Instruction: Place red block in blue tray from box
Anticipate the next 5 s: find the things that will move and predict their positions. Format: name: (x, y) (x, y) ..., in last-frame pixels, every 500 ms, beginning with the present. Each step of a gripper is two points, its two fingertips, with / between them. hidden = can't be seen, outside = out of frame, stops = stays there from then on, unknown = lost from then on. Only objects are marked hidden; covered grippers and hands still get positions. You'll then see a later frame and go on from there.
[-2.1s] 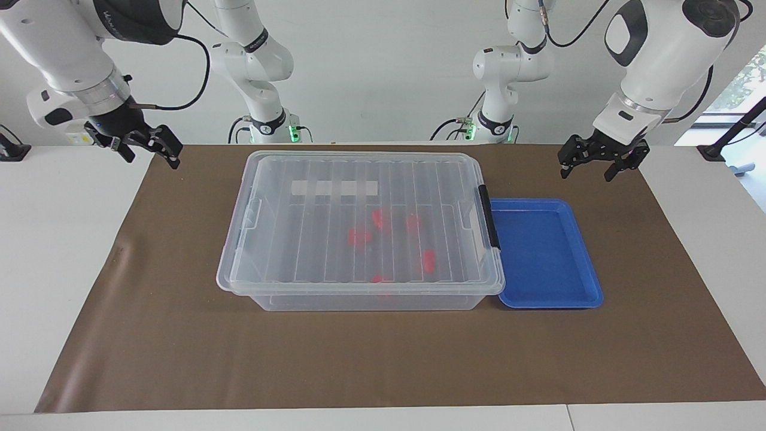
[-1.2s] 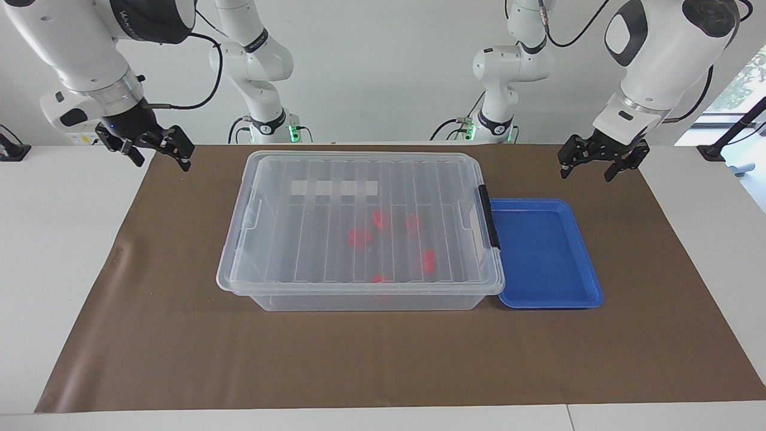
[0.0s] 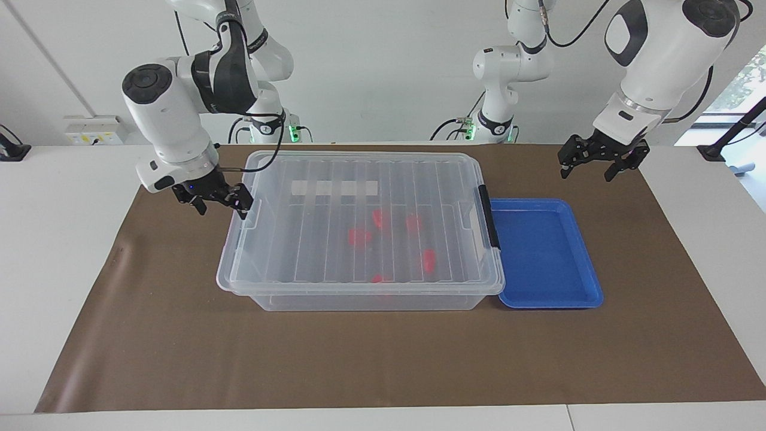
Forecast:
clear plastic box lid: (361, 220) (361, 220) (350, 219) (329, 219) (305, 219) (285, 219) (266, 218) (259, 218) stops
robot's left gripper: (568, 174)/(609, 176) (568, 174)/(609, 176) (568, 174)/(609, 176) (568, 174)/(609, 176) (565, 173)/(606, 175) (535, 173)/(577, 177) (474, 180)/(515, 186) (436, 216)/(473, 220) (425, 232)/(460, 236) (410, 247)/(443, 250) (412, 256)/(437, 258)
robot's right gripper: (205, 212)/(243, 217) (210, 218)/(247, 222) (196, 218)/(233, 222) (173, 219)/(210, 221) (151, 219)/(189, 219) (133, 217)/(172, 215) (112, 213)/(152, 210) (106, 211)/(146, 208) (105, 211)/(145, 208) (108, 199)/(151, 195) (143, 173)/(185, 175)

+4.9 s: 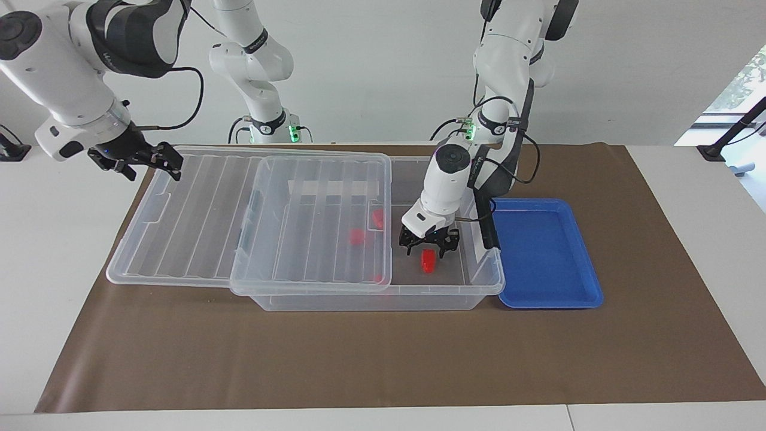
clear plastic box lid: (257, 218) (257, 218) (257, 218) (257, 218) (257, 218) (257, 218) (265, 219) (282, 220) (304, 220) (327, 220) (343, 220)
red block: (429, 260) (434, 258) (454, 233) (491, 215) (543, 231) (547, 250) (544, 259) stops
robot's left gripper: (409, 253)/(440, 256) (422, 260)/(434, 260) (444, 228)/(457, 228) (481, 211)/(494, 210) (539, 229)/(552, 229) (545, 250)/(557, 251) (538, 259)/(550, 259) (531, 256)/(560, 257) (545, 227)/(582, 228) (556, 196)/(597, 197) (568, 177)/(610, 177)
robot's right gripper: (134, 177)/(176, 177) (148, 174)/(190, 176) (144, 176)/(185, 177) (107, 191)/(122, 190) (123, 204)/(124, 204) (125, 208)/(126, 208) (139, 213)/(139, 213) (153, 216)/(153, 216) (175, 219)/(175, 219) (196, 221)/(196, 221) (216, 221)/(216, 221)

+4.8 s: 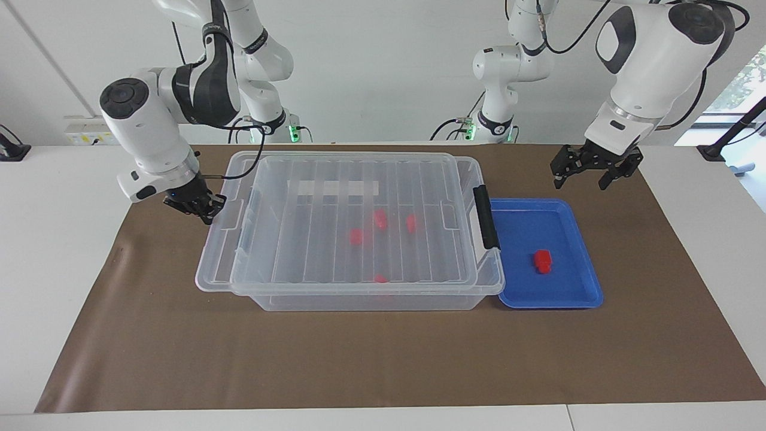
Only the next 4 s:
clear plastic box lid: (340, 220) (348, 220) (354, 220) stops
robot's left gripper: (562, 185)/(603, 185) (567, 173)/(607, 171) (567, 173)/(608, 171) (573, 173)/(614, 170) (579, 171)/(619, 168) stops
robot's right gripper: (209, 221)/(210, 221) (217, 221)/(217, 221) (225, 220)/(225, 220) (225, 220)/(226, 220) (225, 220)/(226, 220) (189, 191)/(192, 191) (143, 165)/(177, 169) (134, 163)/(176, 169) (129, 161)/(172, 166)

